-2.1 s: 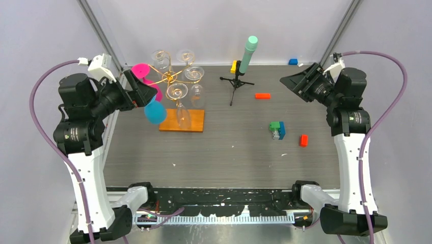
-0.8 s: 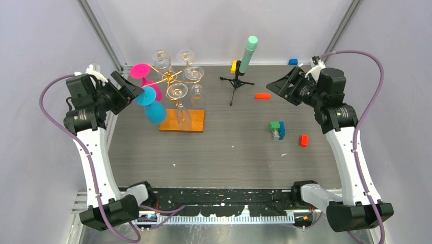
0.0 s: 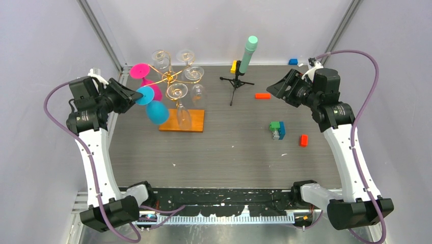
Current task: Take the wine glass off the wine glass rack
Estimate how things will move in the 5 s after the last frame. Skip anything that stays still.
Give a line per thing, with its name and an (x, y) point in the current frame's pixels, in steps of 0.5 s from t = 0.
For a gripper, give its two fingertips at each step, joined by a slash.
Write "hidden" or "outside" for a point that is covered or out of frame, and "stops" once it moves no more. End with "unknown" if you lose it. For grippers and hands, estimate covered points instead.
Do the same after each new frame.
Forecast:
blue wine glass: (153, 106) (141, 104) (143, 97) (148, 92) (156, 93) (158, 99) (156, 110) (178, 115) (198, 96) (214, 85) (224, 88)
robot's left gripper: (138, 98)/(141, 94) (139, 90)/(139, 90) (137, 81)/(137, 81) (140, 79)/(140, 79) (148, 79)/(148, 79) (150, 84)/(151, 84) (147, 94)/(147, 94) (171, 106)/(171, 106) (179, 79)/(179, 79) (189, 71)/(189, 70) (195, 77)/(194, 77)
robot's right gripper: (268, 89)/(279, 94) (270, 89)/(280, 94) (271, 89)/(281, 94) (270, 91)/(281, 96) (270, 95)/(283, 101) (269, 95)/(282, 102) (269, 101)/(281, 109) (253, 108)/(262, 118) (247, 93)/(248, 104) (249, 86)/(243, 96) (247, 90)/(241, 93)

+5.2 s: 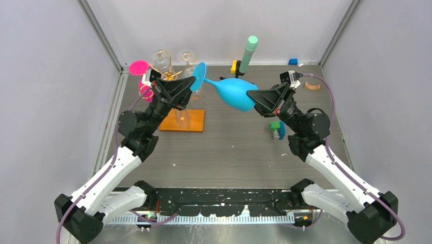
blue wine glass: (227, 89) (234, 95) (271, 105) (296, 104) (299, 100) (293, 102) stops
robot's left gripper: (196, 78)/(196, 77) (205, 89)/(193, 79) (190, 94)/(197, 94) (194, 106)/(209, 111) (189, 105)/(204, 111) (173, 102)/(193, 106) (160, 101)/(183, 104) (160, 95)/(183, 96) (158, 90)/(171, 85) (165, 90)/(172, 87) (167, 89)/(172, 86)
robot's right gripper: (247, 92)/(246, 93) (247, 94)/(247, 94) (276, 100)/(276, 100) (292, 89)/(292, 89) (295, 90)/(295, 90) (286, 94)/(287, 95) (283, 83)/(293, 87) (280, 86)/(290, 92) (275, 104)/(282, 109) stops

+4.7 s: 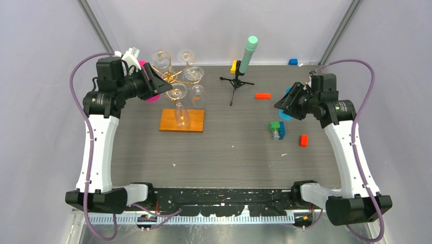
clear champagne flute: (180, 107) (180, 107) (179, 106) (178, 104) (176, 101) (176, 101) (171, 98) (174, 91) (185, 90) (184, 93) (183, 98)
pink wine glass: (146, 82) (146, 82) (146, 82) (146, 82) (146, 82) (146, 82) (146, 82) (146, 80) (149, 82) (152, 84) (159, 89)
clear wine glass: (196, 87) (196, 87) (196, 87) (196, 87) (196, 87) (196, 87) (196, 87) (196, 85) (198, 71) (196, 76) (197, 82)
robot's left gripper: (165, 89)/(171, 86) (169, 90)/(174, 86) (172, 89)/(175, 86) (177, 88)/(177, 88) (172, 84)/(172, 84) (172, 84)/(172, 84) (165, 82)/(166, 82) (169, 74)/(169, 74) (181, 73)/(181, 73) (179, 77)/(180, 77) (179, 83)/(179, 82)

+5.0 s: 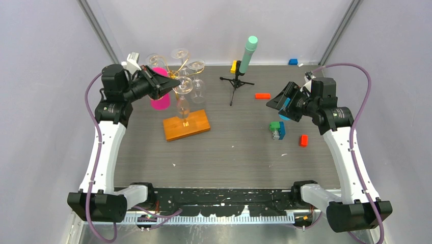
clear champagne flute: (183, 98) (183, 100) (182, 102) (188, 101) (193, 99) (202, 99) (216, 105) (227, 113) (229, 119) (242, 106) (252, 97)
pink wine glass: (159, 89) (164, 92) (165, 100) stops
robot's left gripper: (179, 82)/(179, 82) (178, 85)/(178, 84) (178, 87)/(178, 87) (177, 84)/(177, 83) (186, 79)/(186, 78) (199, 83)/(199, 82) (213, 88)/(213, 88) (223, 96)/(223, 96) (223, 94)/(223, 92) (220, 99)/(220, 84) (227, 104)/(229, 92)
robot's right gripper: (268, 104)/(280, 111) (268, 104)/(279, 112) (268, 104)/(279, 112) (269, 105)/(280, 112) (268, 105)/(280, 112) (266, 104)/(276, 111) (243, 110)/(249, 107) (225, 121)/(229, 111) (222, 111)/(223, 110) (241, 90)/(242, 90) (277, 77)/(277, 78)

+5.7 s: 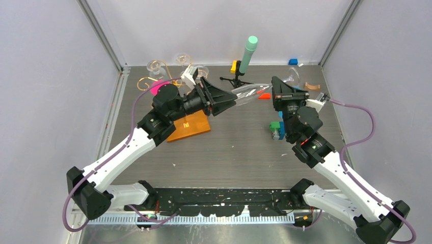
clear champagne flute: (262, 90) (266, 92) (269, 96) (265, 93) (261, 92) (244, 98) (236, 105) (229, 112) (229, 117) stops
robot's left gripper: (236, 102)/(237, 96) (239, 97)/(241, 93) (242, 100)/(244, 95) (245, 97)/(245, 96) (245, 92)/(246, 92) (242, 99)/(242, 99) (236, 108)/(236, 109) (230, 113)/(231, 114) (228, 112)/(233, 114) (230, 99)/(243, 104) (204, 83)/(226, 91)
robot's right gripper: (273, 79)/(273, 80) (278, 82)/(278, 83) (281, 87)/(280, 88) (276, 83)/(276, 85) (276, 84)/(274, 95) (276, 104)/(284, 114) (280, 117)/(293, 124) (263, 124)/(278, 129) (257, 126)/(271, 131) (255, 126)/(270, 131) (242, 108)/(258, 112)

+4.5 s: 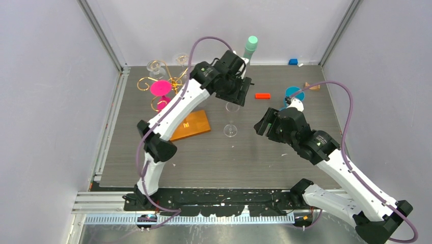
clear champagne flute: (232, 119) (232, 119) (231, 119) (230, 118) (230, 117) (234, 111) (256, 104) (271, 101) stops
robot's left gripper: (230, 100)/(243, 104) (205, 83)/(227, 91) (147, 86)/(175, 90) (122, 90)/(152, 90) (124, 90)/(153, 90) (124, 91)/(154, 91) (127, 94)/(156, 95) (132, 96)/(160, 97) (126, 97)/(152, 92) (136, 98)/(154, 88) (148, 97)/(157, 87)
robot's right gripper: (256, 126)/(270, 131) (243, 108)/(258, 112) (234, 99)/(244, 101) (235, 101)/(241, 102) (234, 109)/(242, 109) (241, 105)/(241, 105) (270, 95)/(270, 95) (277, 93)/(282, 94) (272, 83)/(283, 85) (277, 82)/(292, 87) (275, 85)/(290, 90)

